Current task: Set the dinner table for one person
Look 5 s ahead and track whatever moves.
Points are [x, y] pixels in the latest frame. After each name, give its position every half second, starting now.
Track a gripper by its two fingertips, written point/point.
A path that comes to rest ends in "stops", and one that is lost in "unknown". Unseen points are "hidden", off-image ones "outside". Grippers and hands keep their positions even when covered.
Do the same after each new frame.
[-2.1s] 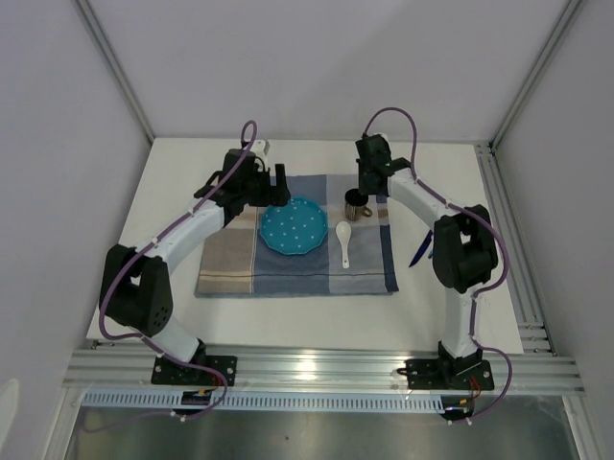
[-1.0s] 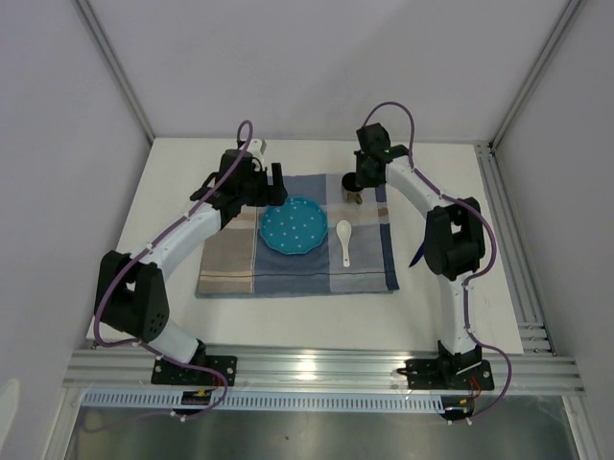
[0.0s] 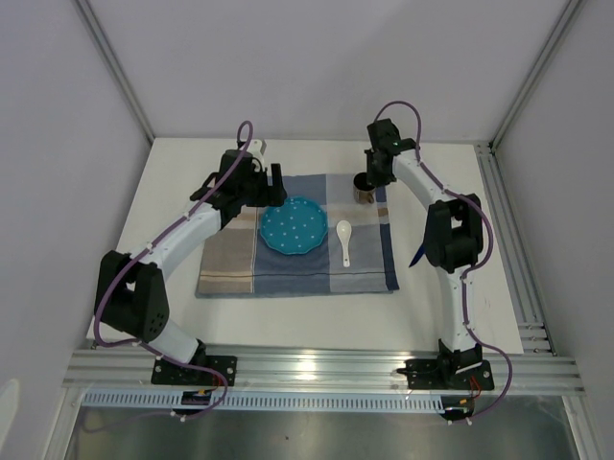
iridescent green fork: hidden hidden [444, 230] [444, 230] [444, 230] [444, 230] [444, 230] [444, 230] [444, 230] [445, 225] [448, 215]
robot's left gripper: [260, 194]/[285, 195] [263, 194]/[290, 196] [253, 115]/[289, 119] [324, 158]/[351, 169] [378, 225]/[399, 236] [380, 239]/[400, 250] [373, 251]/[393, 261] [373, 243]/[392, 255] stops
robot's right gripper: [375, 185]/[376, 185] [364, 189]/[391, 189] [369, 148]/[402, 147] [391, 157]/[424, 161] [418, 193]/[447, 206] [418, 219]/[445, 232] [433, 221]/[454, 233] [447, 219]/[463, 230] [446, 218]/[457, 227] [449, 220]/[449, 220] [455, 207]/[455, 207]

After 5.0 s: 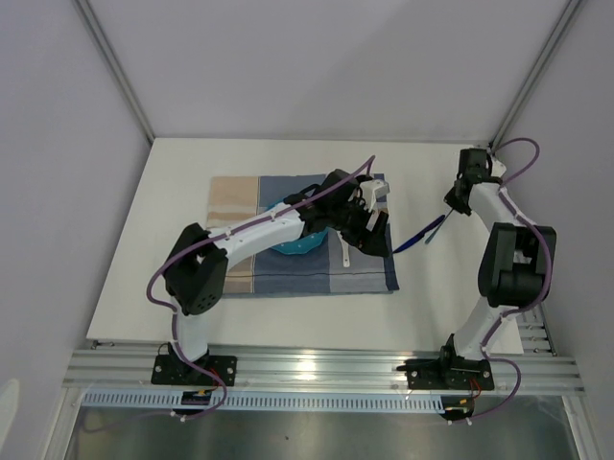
iridescent green fork: [448, 215] [405, 223] [381, 219] [369, 216] [362, 241] [356, 243] [348, 241] [315, 238] [272, 234] [233, 230] [236, 227]
robot's left gripper: [370, 242]/[388, 254] [363, 233]/[382, 249] [356, 235]/[375, 251] [353, 235]/[372, 250] [352, 233]/[369, 245] [360, 237]/[361, 238] [358, 237]/[358, 238] [337, 229]/[337, 229] [273, 218]/[273, 218] [233, 230]/[233, 230] [234, 219]/[234, 219]
robot's right gripper: [455, 207]/[455, 207] [412, 212]/[412, 212] [385, 208]/[385, 208] [374, 204]/[374, 204] [365, 223]/[365, 223] [364, 222]/[364, 222] [362, 222]/[363, 223] [358, 211]/[374, 218] stops

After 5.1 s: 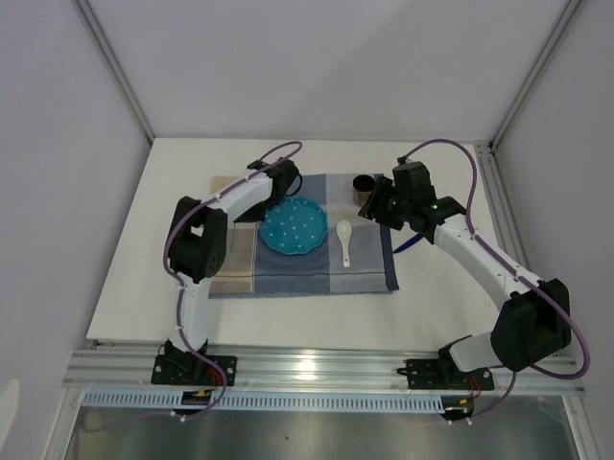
robot's left gripper: [234, 220]/[234, 220] [234, 223]/[237, 224] [234, 224]/[239, 226] [218, 177]/[243, 177] [249, 197]/[276, 201] [309, 218]/[329, 225] [308, 230]/[329, 240] [304, 233]/[324, 242] [298, 236]/[318, 246] stops
robot's right gripper: [360, 213]/[376, 219] [360, 213]/[376, 219] [360, 213]/[375, 219] [376, 211]/[393, 216] [403, 205]/[420, 211] [411, 235]/[424, 241] [417, 232]/[428, 238] [424, 223]/[434, 229] [423, 226]/[433, 231] [423, 230]/[425, 231] [422, 229]/[424, 231]

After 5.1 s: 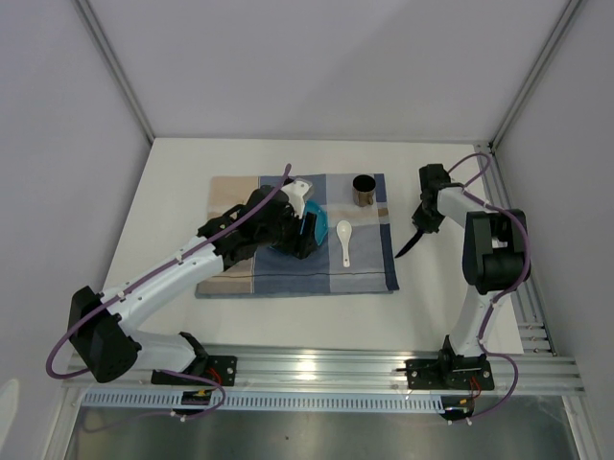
dark blue knife: [418, 235] [418, 234] [417, 237] [416, 237] [416, 241] [414, 241] [412, 243] [407, 248] [403, 250] stops
robot's left gripper: [298, 238]/[316, 247] [298, 237]/[315, 246] [298, 236]/[316, 245] [329, 224]/[349, 235] [337, 230]/[356, 239] stops
robot's right gripper: [421, 229]/[424, 231] [422, 219]/[422, 219] [419, 218]/[419, 218] [415, 225]/[426, 231] [416, 234]/[423, 237] [417, 234]/[420, 235] [416, 236]/[419, 238] [407, 240]/[410, 241] [405, 239]/[408, 240] [401, 239]/[401, 239] [398, 237]/[408, 241]

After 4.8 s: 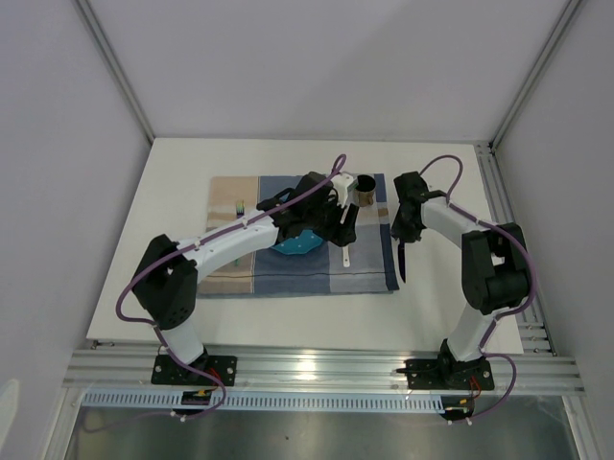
dark blue knife: [402, 251] [402, 251] [401, 251] [401, 251] [401, 251] [400, 251] [400, 251] [401, 252] [398, 249] [390, 250] [381, 255]
robot's right gripper: [398, 238]/[403, 240] [398, 240]/[408, 243] [399, 243]/[405, 245] [400, 243]/[404, 244] [400, 243]/[404, 244] [399, 243]/[404, 244] [399, 243]/[404, 244] [400, 243]/[404, 244] [396, 243]/[401, 244] [390, 238]/[395, 239] [374, 248]/[378, 249]

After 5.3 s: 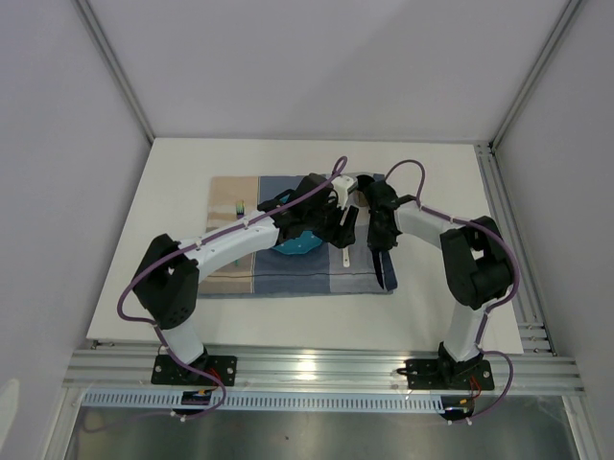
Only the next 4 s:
robot's right gripper: [374, 249]/[378, 249] [367, 250]/[372, 250] [367, 240]/[371, 240] [369, 233]/[369, 233] [376, 232]/[378, 233] [378, 236]/[379, 237] [394, 239]/[395, 239] stops

